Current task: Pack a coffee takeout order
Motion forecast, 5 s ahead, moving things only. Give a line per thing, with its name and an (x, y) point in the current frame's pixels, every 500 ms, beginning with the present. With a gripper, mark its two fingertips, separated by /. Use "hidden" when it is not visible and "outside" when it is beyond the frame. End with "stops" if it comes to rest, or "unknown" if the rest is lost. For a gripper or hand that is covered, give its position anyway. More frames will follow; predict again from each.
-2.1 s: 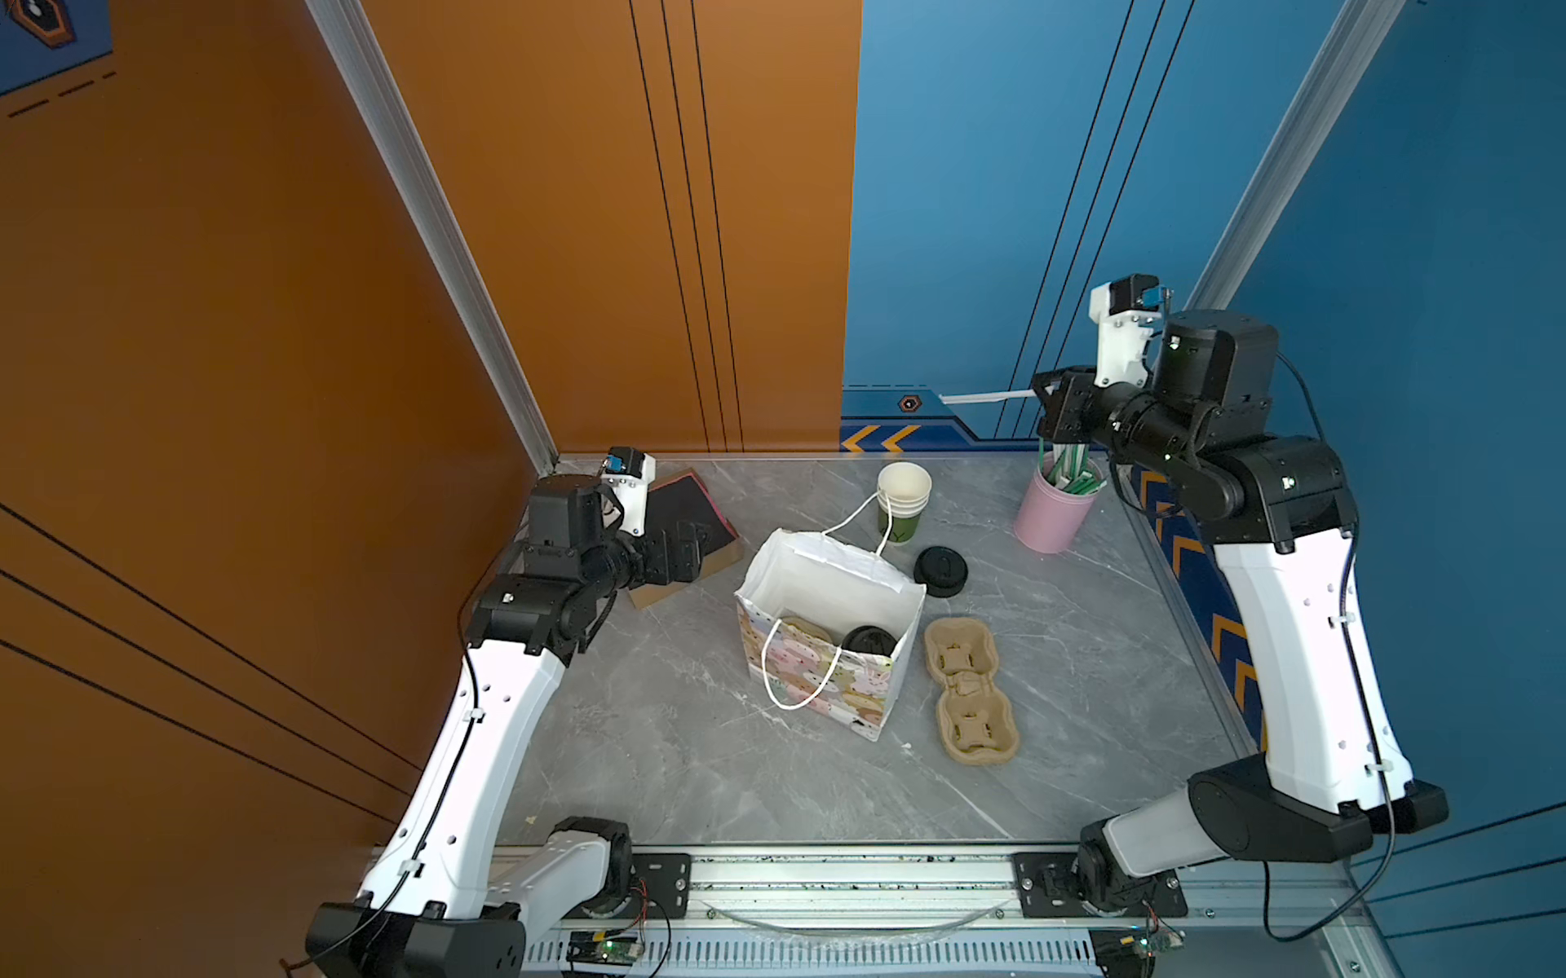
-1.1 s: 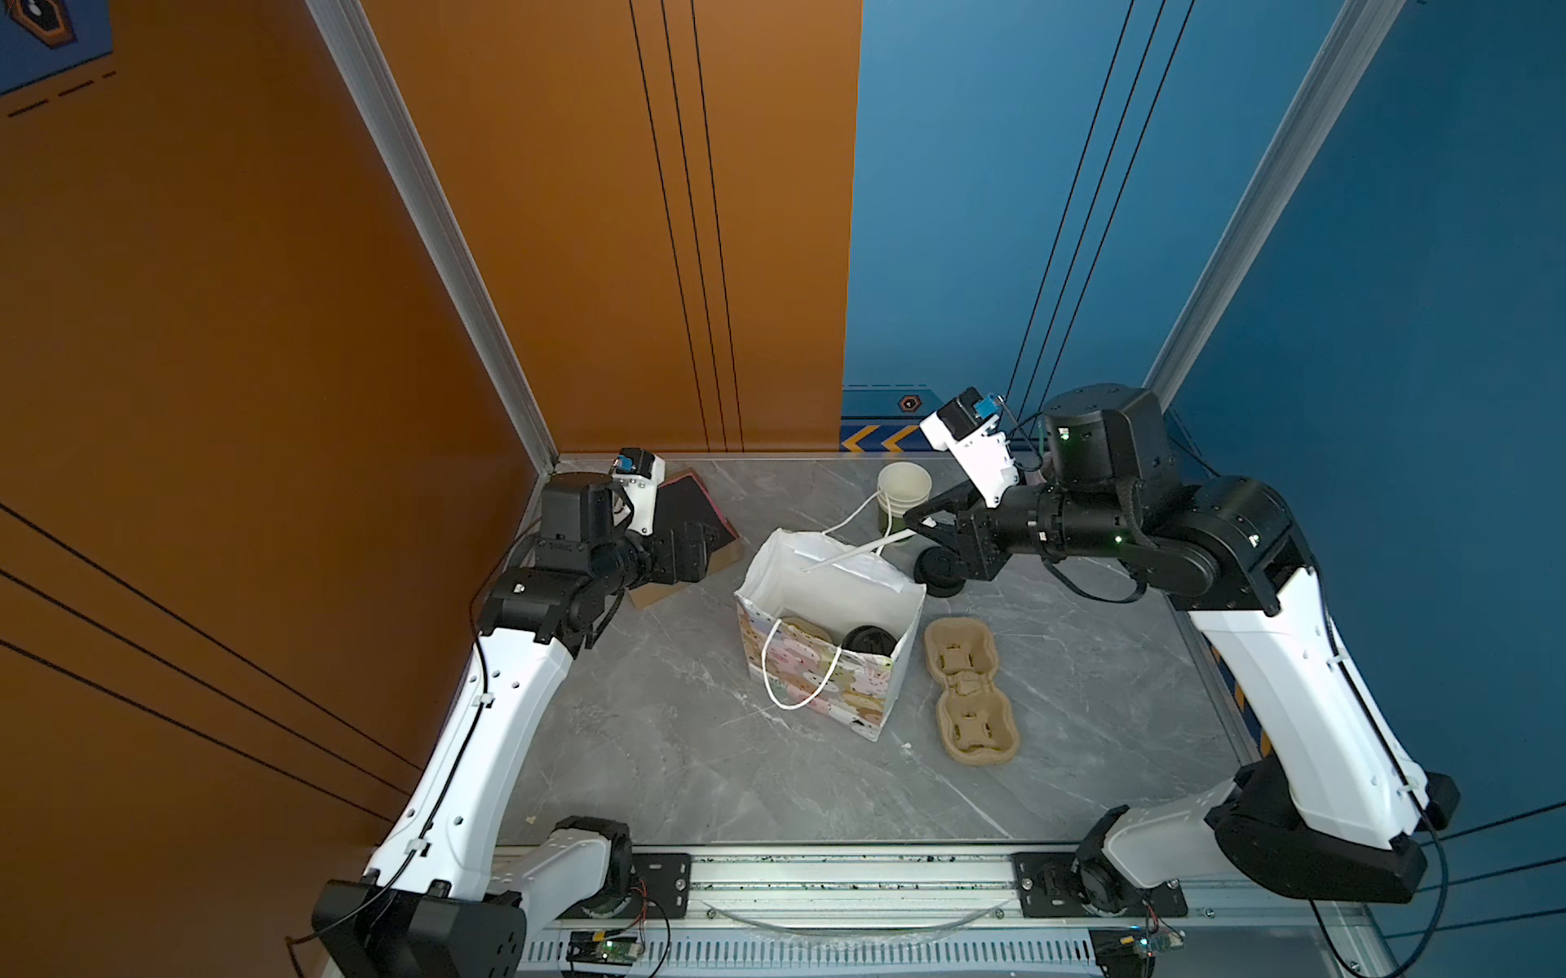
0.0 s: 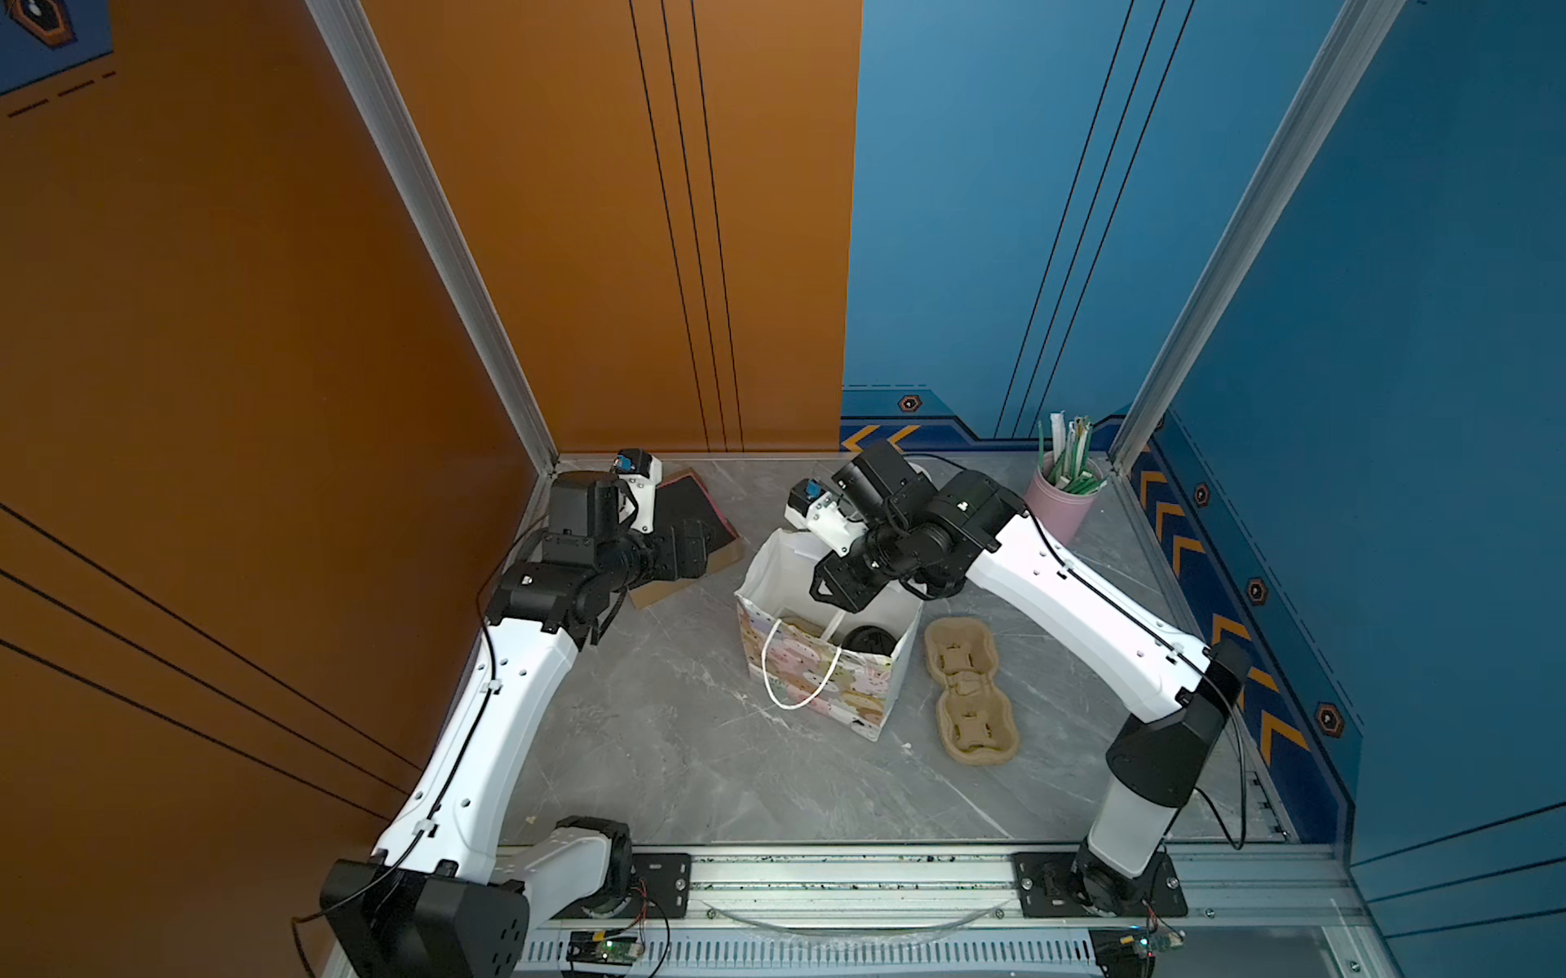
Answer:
robot's left gripper: (650, 532)/(712, 534) (608, 553)/(669, 535) (598, 559)/(635, 533) (608, 558)/(631, 536) (615, 556)/(627, 544) (622, 544)/(622, 544) (609, 531)/(610, 531) (594, 530)/(595, 529) (597, 546)/(604, 544) (595, 539)/(597, 539) (624, 508)/(625, 508)
robot's right gripper: (814, 596)/(829, 581) (813, 574)/(854, 536) (846, 555)/(898, 519) (873, 543)/(928, 514) stops

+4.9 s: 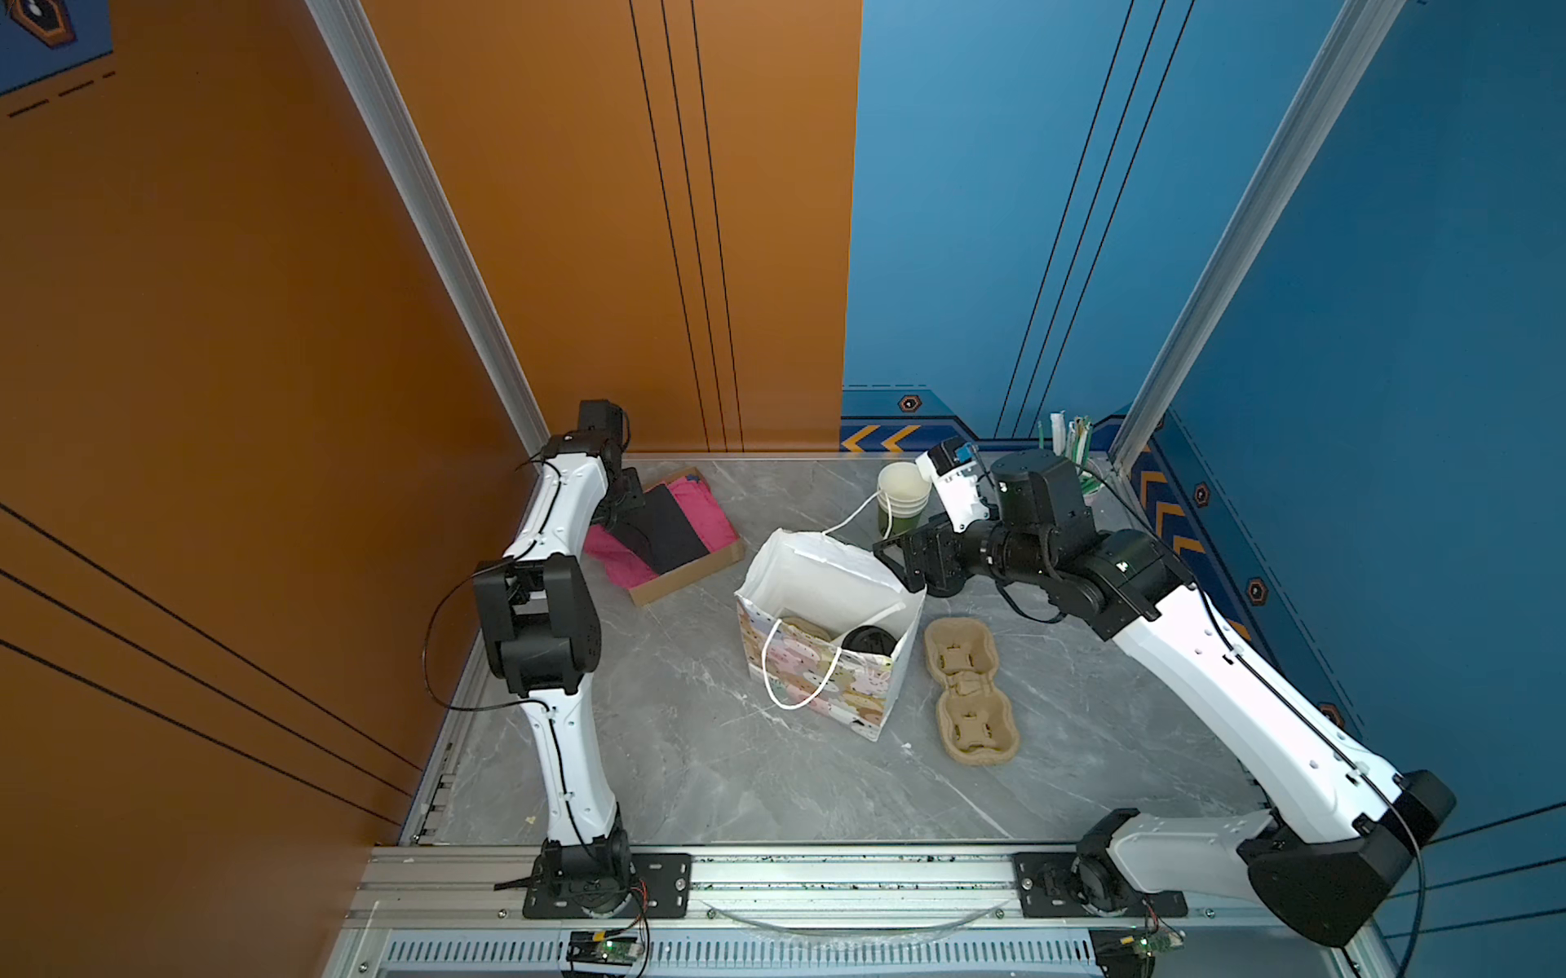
dark grey napkin: (656, 528) (660, 529) (665, 530) (656, 525) (659, 525) (661, 526) (663, 526) (661, 522) (658, 490) (687, 427) (734, 425)
robot's left gripper: (615, 511)/(615, 511) (655, 502)/(657, 502) (667, 504)/(676, 501) (625, 486)/(661, 472) (620, 531)/(647, 510) (627, 529)/(649, 509) (633, 539)/(650, 523) (644, 534)/(646, 533) (637, 479)/(638, 479) (676, 417)/(677, 417) (728, 421)/(729, 422)
robot's right gripper: (876, 549)/(929, 524) (881, 551)/(935, 527) (886, 552)/(940, 528) (887, 552)/(941, 529) (891, 550)/(945, 526) (892, 550)/(947, 527) (892, 551)/(947, 527) (892, 551)/(947, 528) (902, 545)/(958, 522) (935, 509)/(995, 481) (867, 445)/(916, 415)

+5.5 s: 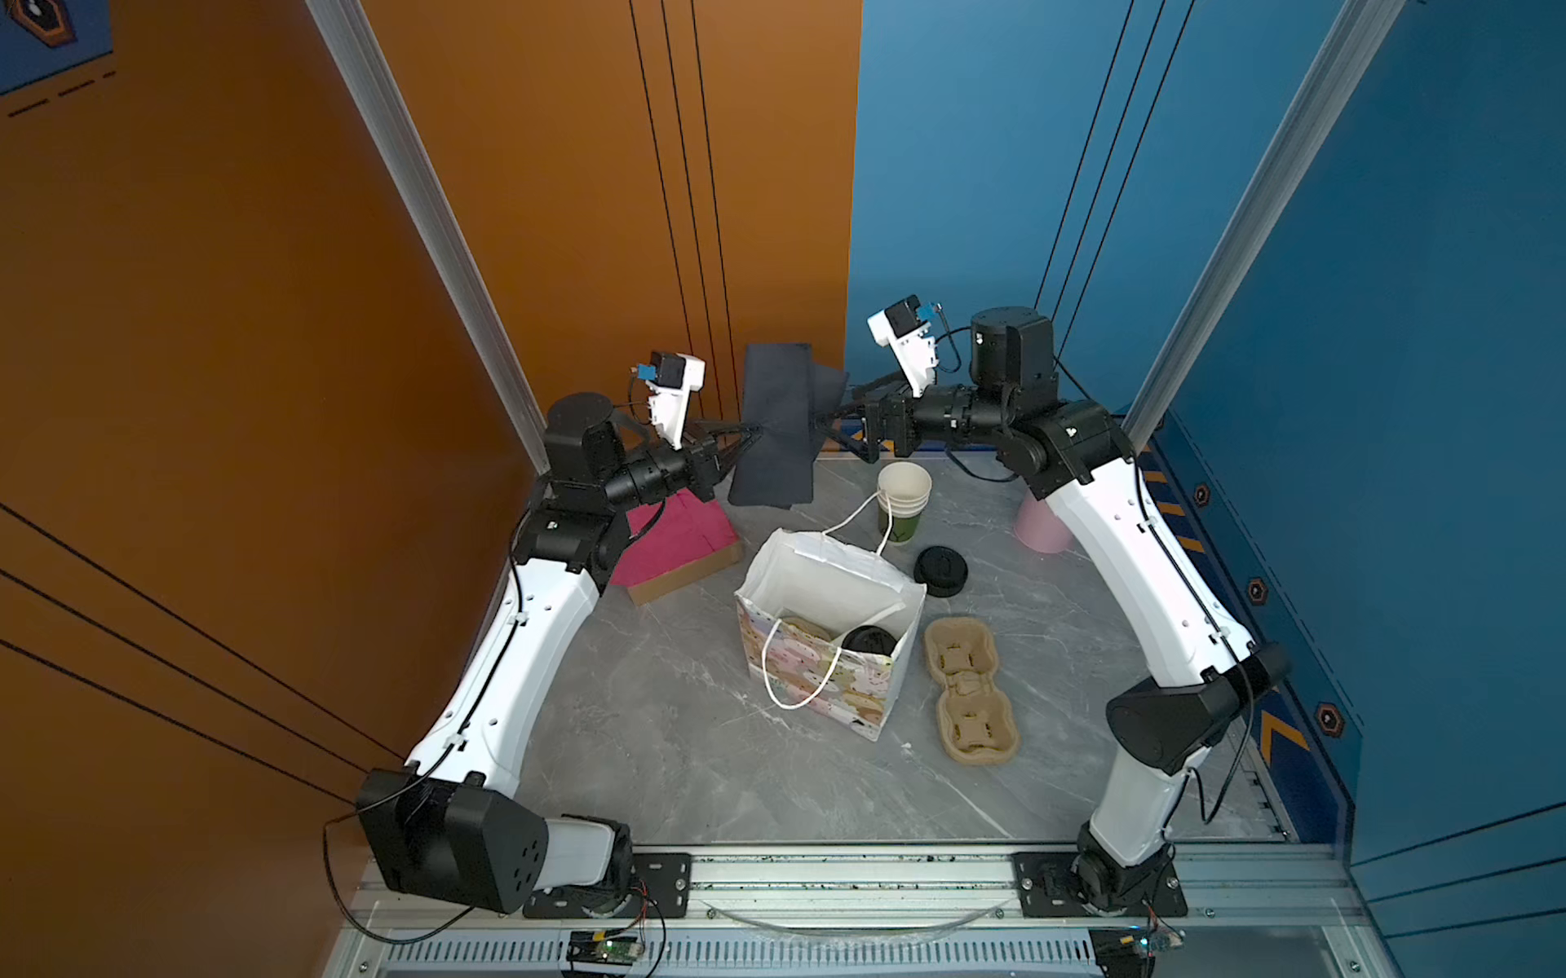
dark grey napkin: (780, 423) (786, 428) (793, 430) (815, 447) (822, 516) (812, 553) (800, 576) (800, 595) (800, 611) stops
robot's left gripper: (760, 430)/(760, 431) (766, 434)/(767, 435) (764, 436)/(774, 442) (714, 430)/(765, 454) (701, 448)/(754, 468) (696, 456)/(751, 475) (697, 458)/(751, 477) (698, 461)/(752, 480) (698, 465)/(752, 484) (724, 493)/(767, 512) (755, 537)/(779, 549)
robot's right gripper: (817, 422)/(853, 396) (790, 418)/(815, 399) (797, 392)/(797, 392) (823, 415)/(823, 415) (821, 484)/(822, 483) (808, 525)/(809, 524) (795, 557)/(796, 555) (793, 581)/(797, 573) (789, 598)/(810, 563) (852, 544)/(898, 494) (899, 561)/(952, 527)

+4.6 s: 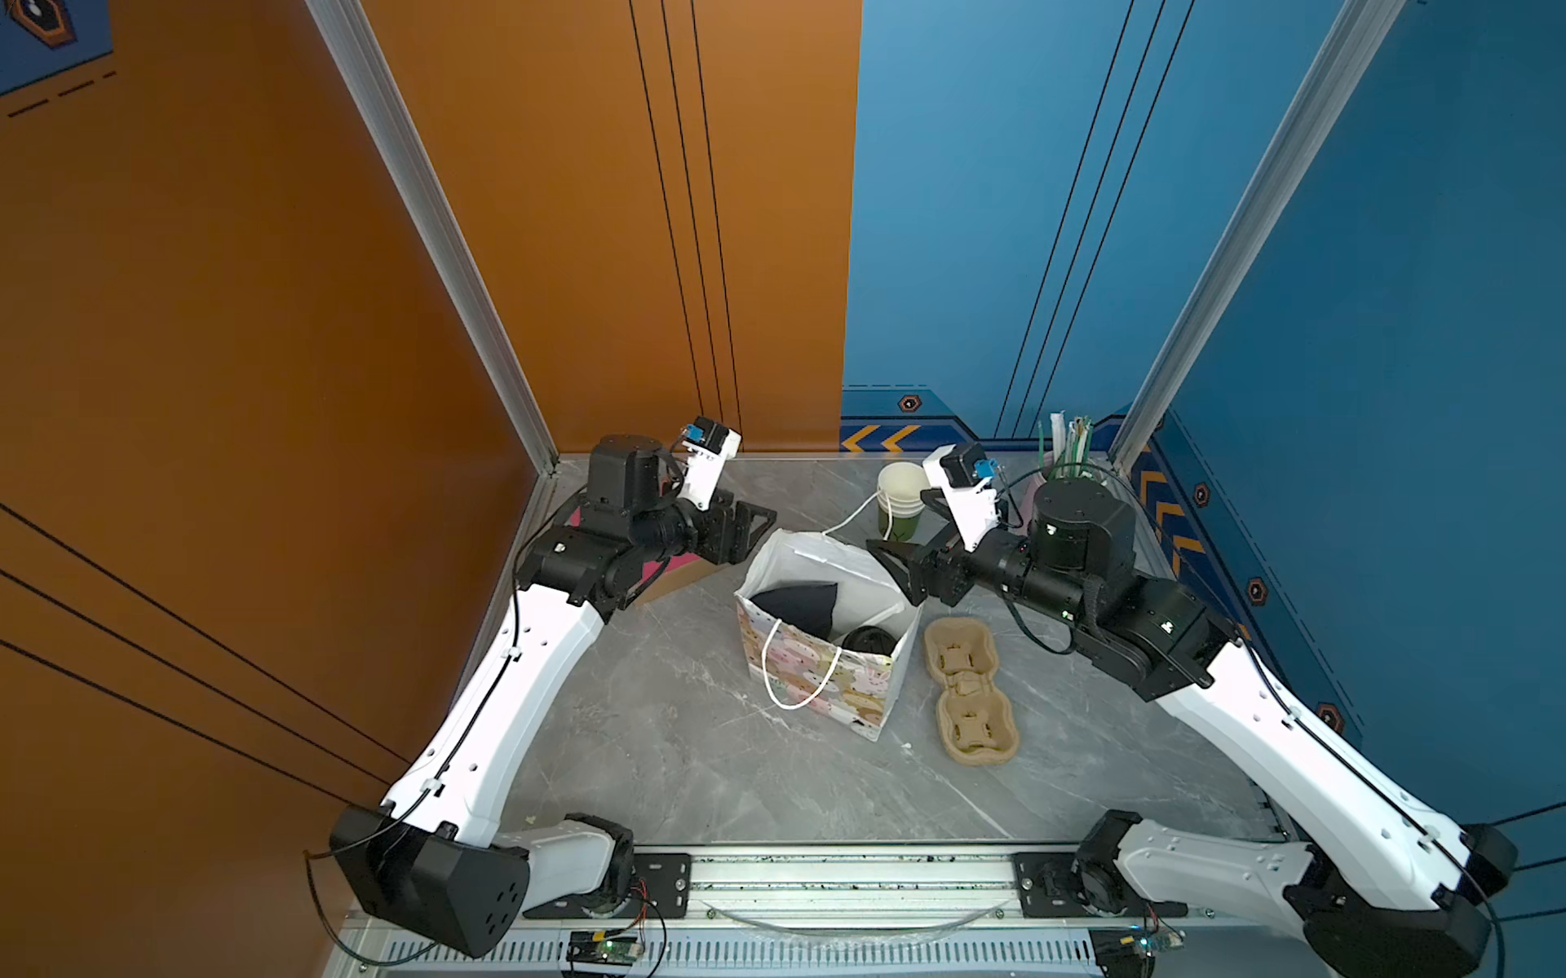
white wrapped straw: (861, 623) (861, 623) (859, 623) (838, 614) (824, 611) stops
dark grey napkin: (795, 611) (795, 611) (792, 609) (770, 609) (752, 615) stops
patterned paper bag with white handles: (827, 631) (827, 631) (823, 629) (807, 625) (791, 627) stops
robot's left gripper: (735, 500)/(775, 518) (756, 541)/(774, 549) (761, 546)/(763, 546) (738, 556)/(739, 556) (718, 577)/(719, 577) (681, 559)/(721, 558) (532, 529)/(607, 505) (525, 618)/(586, 584) (555, 613)/(617, 590) (577, 597)/(638, 582) (606, 600)/(664, 595)
robot's right gripper: (870, 543)/(921, 498) (894, 565)/(946, 532) (894, 574)/(946, 542) (901, 567)/(956, 538) (904, 567)/(959, 540) (908, 560)/(964, 535) (1017, 516)/(1082, 524) (1062, 582)/(1122, 607) (1036, 598)/(1097, 612) (1019, 590)/(1079, 598) (1018, 583)/(1078, 591)

